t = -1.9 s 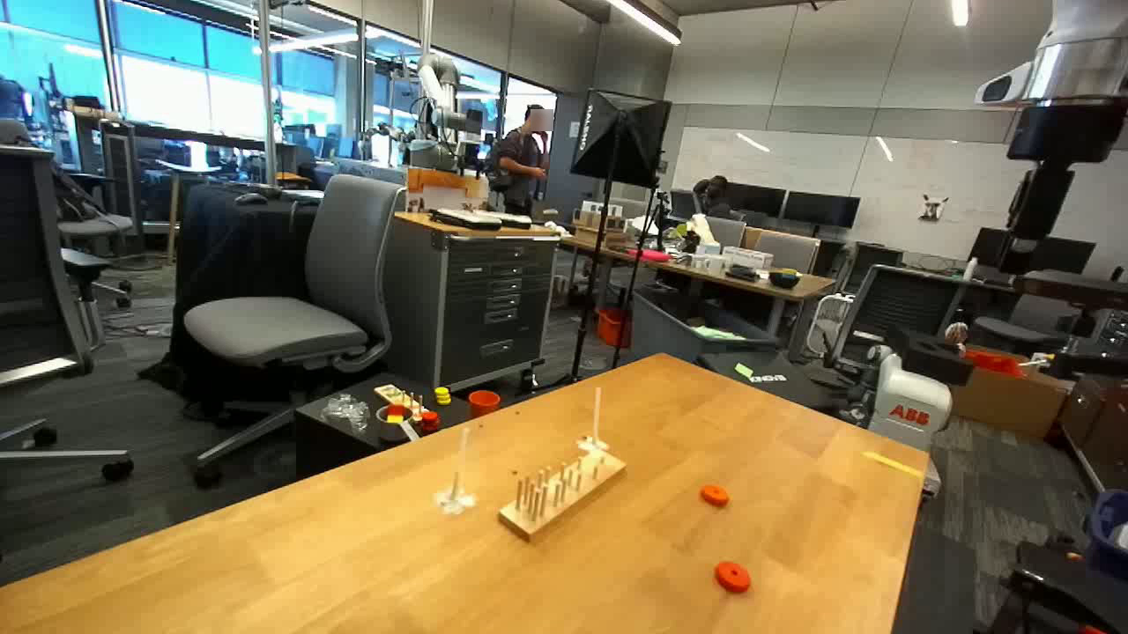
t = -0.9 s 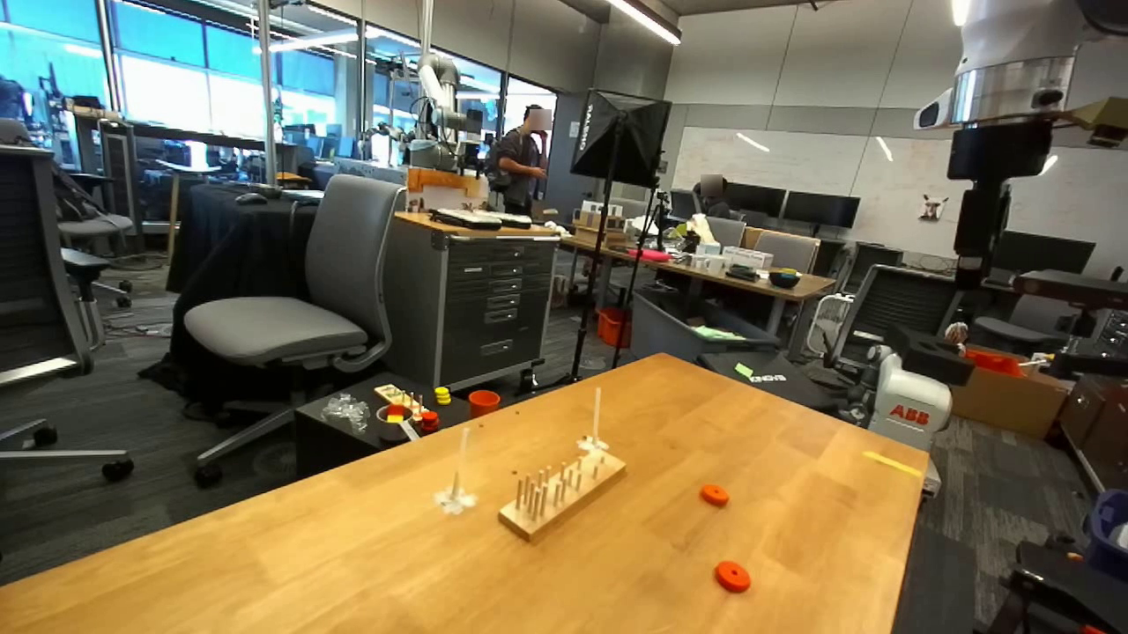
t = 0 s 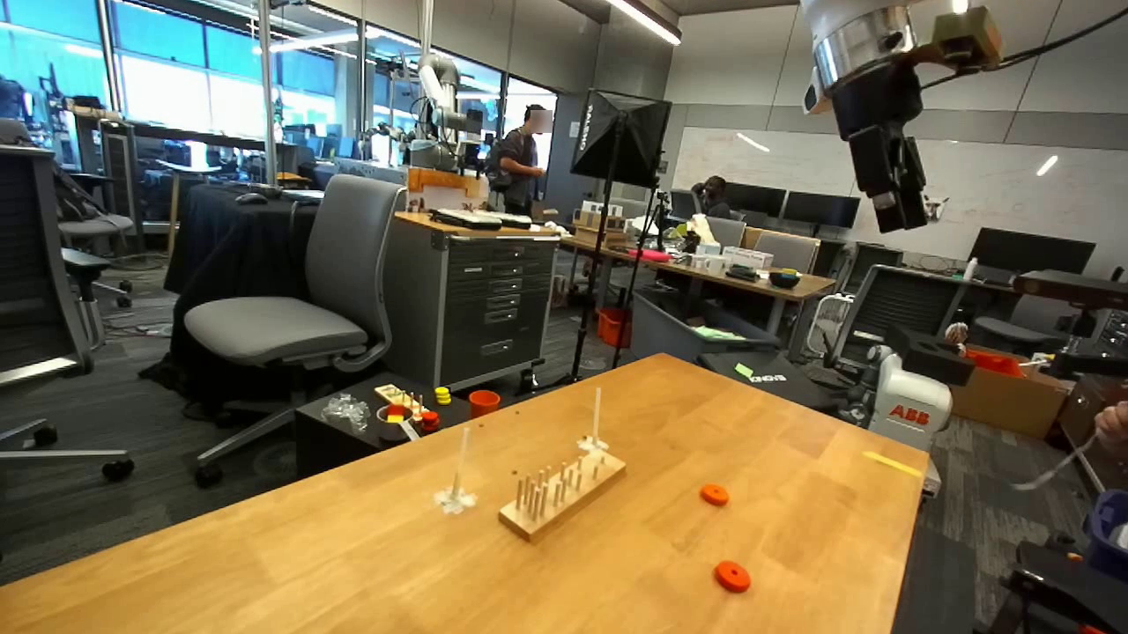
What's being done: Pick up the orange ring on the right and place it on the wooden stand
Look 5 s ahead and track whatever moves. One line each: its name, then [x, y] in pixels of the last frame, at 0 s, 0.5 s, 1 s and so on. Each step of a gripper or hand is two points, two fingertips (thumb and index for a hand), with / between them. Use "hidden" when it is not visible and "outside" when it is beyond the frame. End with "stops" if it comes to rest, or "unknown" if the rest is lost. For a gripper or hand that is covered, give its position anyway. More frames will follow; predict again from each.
gripper: [916, 227]/[896, 231] [892, 178]/[855, 170] [942, 164]/[901, 164] [914, 162]/[875, 146] [883, 160]/[844, 129] [811, 108]/[773, 39] [719, 109]/[692, 42] [711, 75]/[695, 13] [714, 77]/[700, 31] [734, 102]/[709, 70] [756, 139]/[727, 119]

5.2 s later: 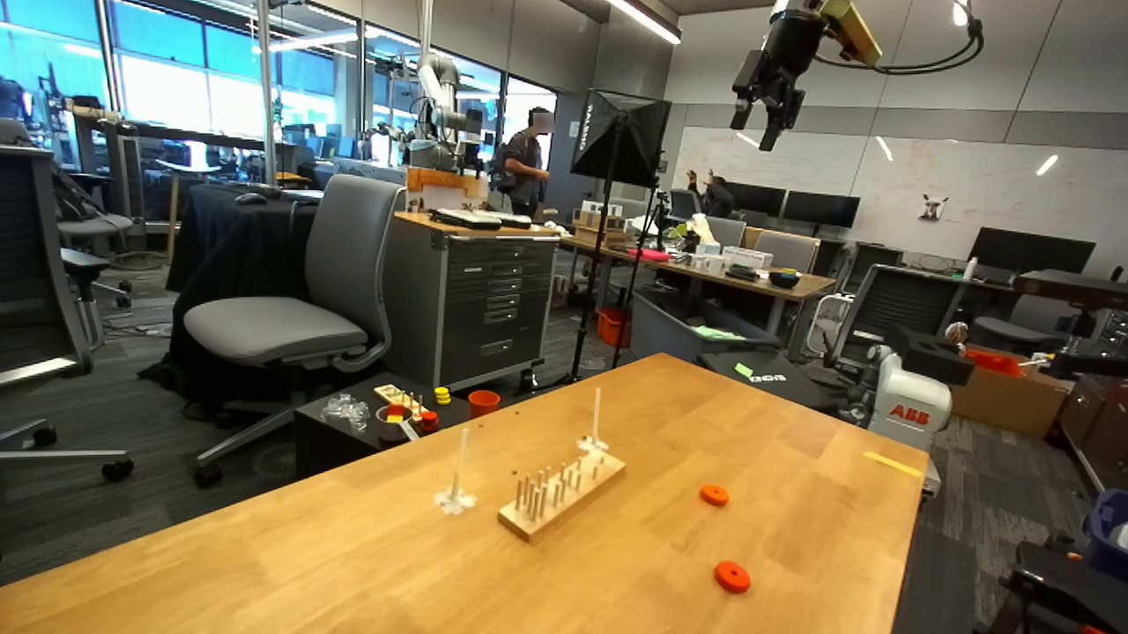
gripper: [766, 151]/[739, 132] [766, 156]/[742, 136] [739, 179]/[708, 161] [720, 227]/[681, 216] [697, 281]/[659, 283] [699, 310]/[664, 322] [712, 334]/[687, 355] [713, 331]/[689, 351] [695, 353]/[673, 373] [688, 385]/[670, 410] [672, 405]/[663, 436]

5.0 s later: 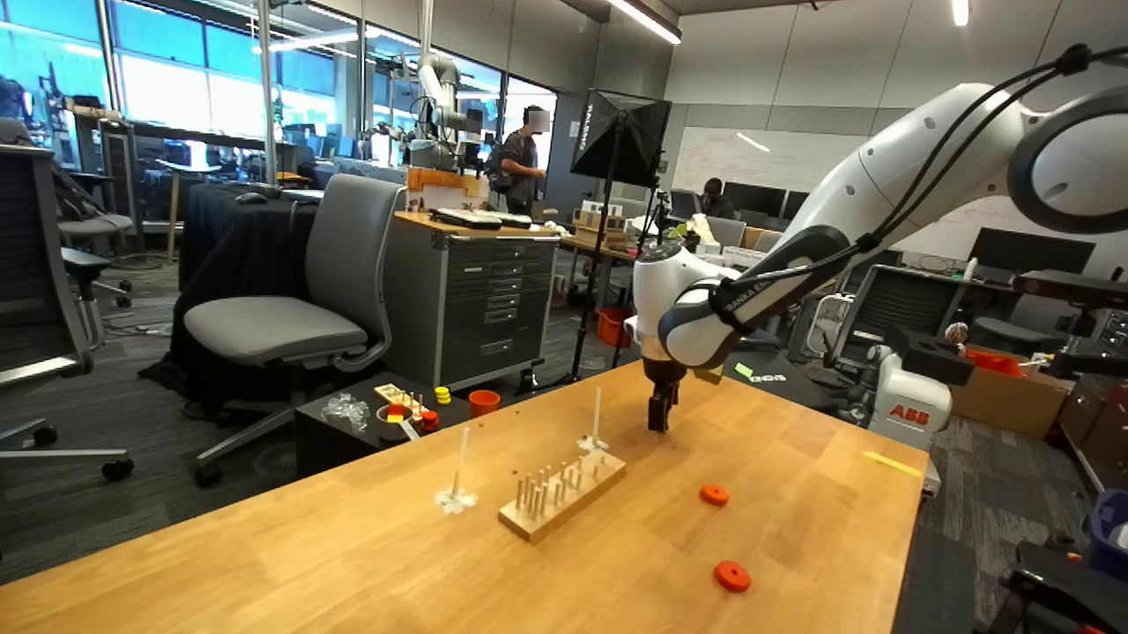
gripper: [672, 405]/[663, 436] [695, 378]/[692, 408] [721, 374]/[726, 400] [705, 399]/[711, 428] [700, 440]/[710, 477] [694, 425]/[705, 459] [715, 407]/[727, 439] [732, 428]/[754, 468] [763, 415]/[787, 459] [791, 400]/[817, 447] [787, 413]/[816, 460]

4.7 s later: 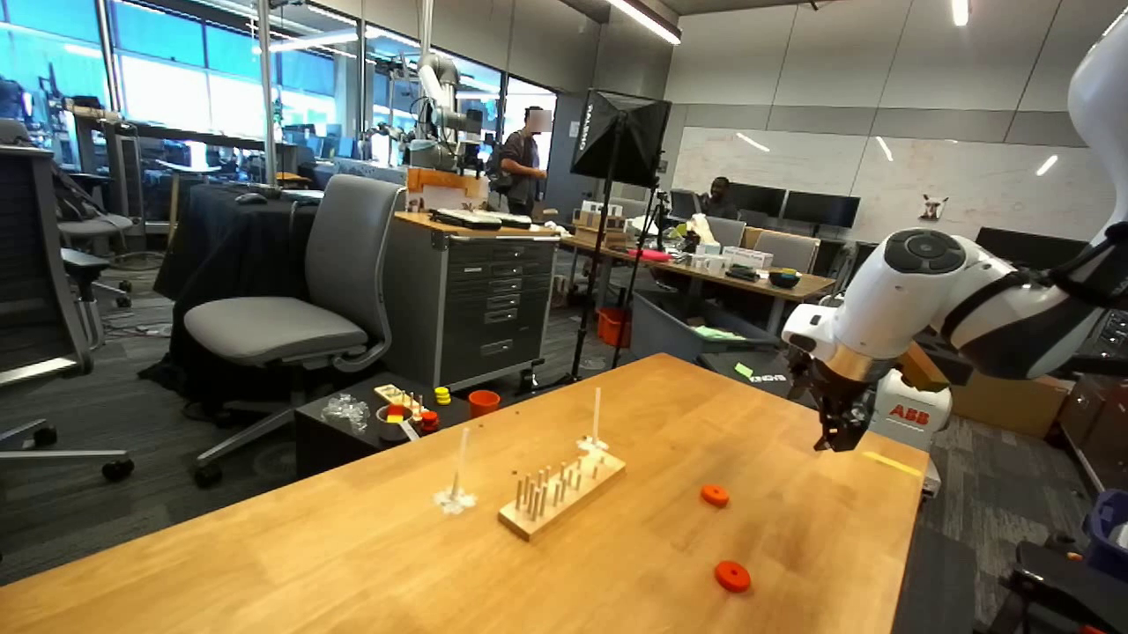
human hand: outside outside outside [1109, 387]/[1090, 398] [1121, 414]/[1107, 419] [1116, 449]/[1099, 455] [1110, 455]/[1091, 451] [1112, 460]/[1093, 455] [1117, 465]/[1099, 462] [1111, 453]/[1092, 454] [1097, 430]/[1076, 437]
gripper: [791, 401]/[818, 448] [779, 430]/[812, 479] [792, 486]/[845, 533] [759, 441]/[816, 475] [758, 443]/[815, 478] [738, 457]/[791, 495] [719, 460]/[766, 499] [705, 462]/[747, 499] [697, 469]/[736, 506] [701, 482]/[727, 507] [705, 486]/[723, 502]

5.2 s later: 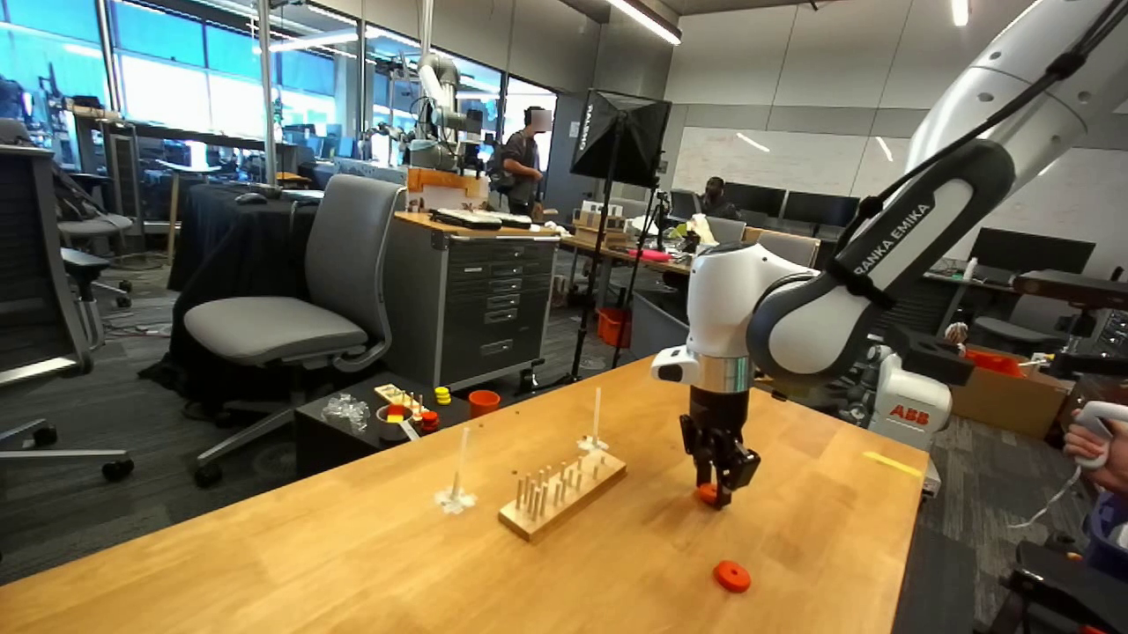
orange ring: [710, 495] [693, 462] [666, 442] [643, 416] [636, 396] [622, 407] [616, 433] [608, 459] [602, 456] stops
human hand: [1091, 421]/[1070, 430] [1051, 424]/[1024, 417] [998, 447]/[971, 442] [986, 430]/[958, 430] [976, 458]/[950, 461] [983, 477]/[956, 482] [997, 498]/[971, 501] [994, 495]/[968, 499] [996, 501]/[969, 506] [999, 508]/[973, 514] [1001, 511]/[974, 516]
gripper: [703, 487]/[722, 503] [683, 455]/[701, 471] [658, 436]/[673, 453] [636, 408]/[648, 425] [633, 392]/[642, 406] [620, 401]/[627, 414] [614, 430]/[621, 445] [606, 453]/[612, 469] stops

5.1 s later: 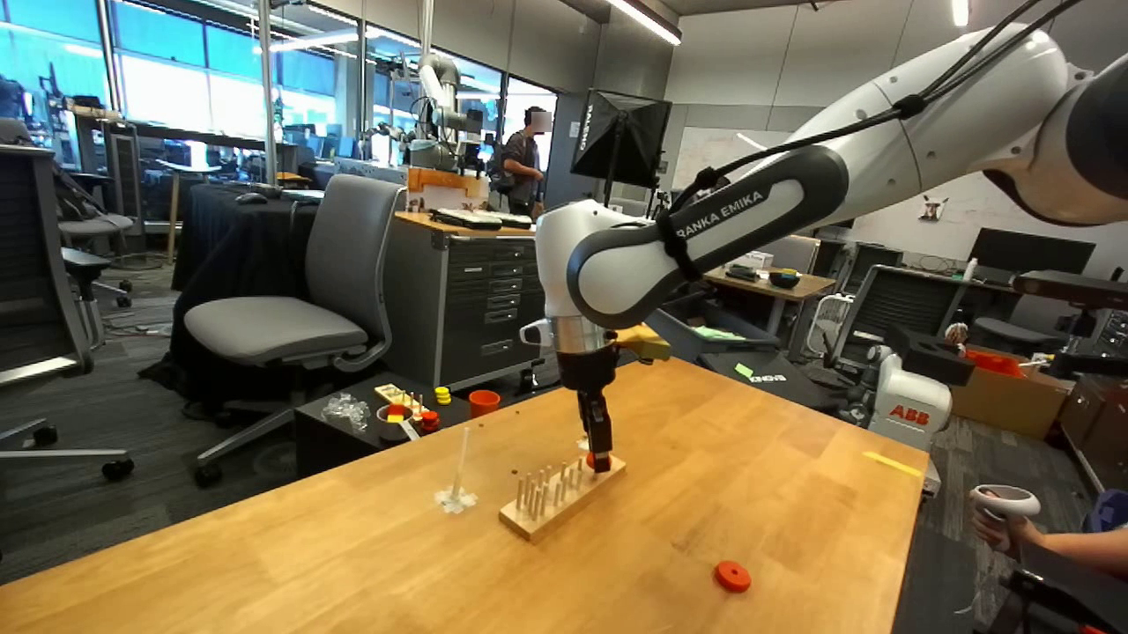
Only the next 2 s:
human hand: [1001, 511]/[975, 516] [1002, 512]/[976, 517] [1022, 446]/[995, 442] [1043, 373]/[1018, 367] [1045, 352]/[1022, 350]
gripper: [598, 455]/[603, 469] [595, 461]/[600, 476] [597, 462]/[605, 484] [607, 404]/[626, 433] [634, 351]/[665, 379]

